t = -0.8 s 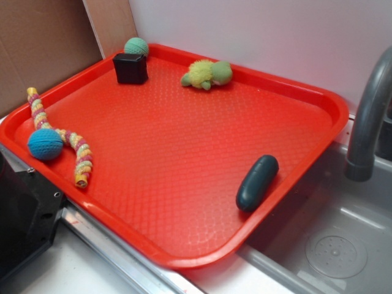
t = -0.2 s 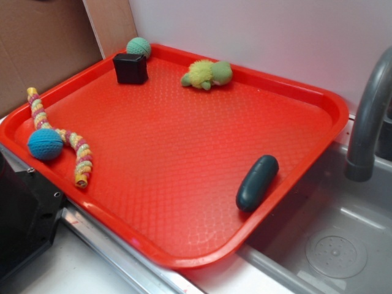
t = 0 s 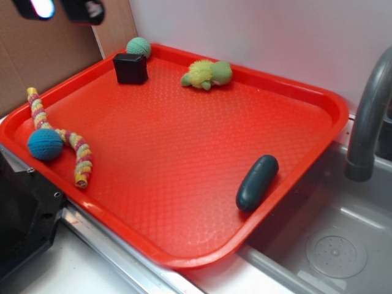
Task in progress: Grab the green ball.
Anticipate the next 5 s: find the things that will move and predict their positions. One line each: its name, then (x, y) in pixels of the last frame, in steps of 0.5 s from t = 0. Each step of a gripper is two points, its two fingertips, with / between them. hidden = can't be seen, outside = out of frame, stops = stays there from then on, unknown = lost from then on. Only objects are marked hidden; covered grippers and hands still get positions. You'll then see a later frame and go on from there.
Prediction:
small black box: (130, 69) (130, 69) (130, 69) (130, 69) (130, 69) (130, 69) (130, 69) (130, 69) (130, 69) (128, 70) (119, 83)
robot's right gripper: (56, 17)/(97, 19) (96, 40)/(136, 37) (101, 31)/(139, 28) (101, 31)/(139, 28) (116, 44)/(152, 42) (123, 49)/(158, 49) (131, 56)/(164, 59) (139, 56)/(159, 57) (142, 55)/(156, 56) (137, 53)/(150, 53) outside

